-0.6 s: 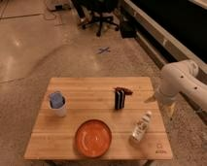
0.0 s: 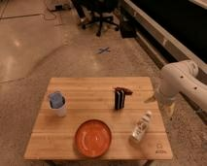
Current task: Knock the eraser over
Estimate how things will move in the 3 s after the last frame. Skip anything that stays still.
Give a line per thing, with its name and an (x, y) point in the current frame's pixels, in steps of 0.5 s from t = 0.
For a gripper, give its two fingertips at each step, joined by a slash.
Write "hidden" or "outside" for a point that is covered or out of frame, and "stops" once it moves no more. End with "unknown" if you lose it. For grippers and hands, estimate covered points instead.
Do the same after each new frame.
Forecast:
robot's right gripper: (165, 117)/(143, 104) (165, 117)/(143, 104) (165, 117)/(143, 104) (165, 117)/(143, 104) (164, 117)/(142, 105) (151, 118)/(130, 108) (142, 111)/(123, 102)

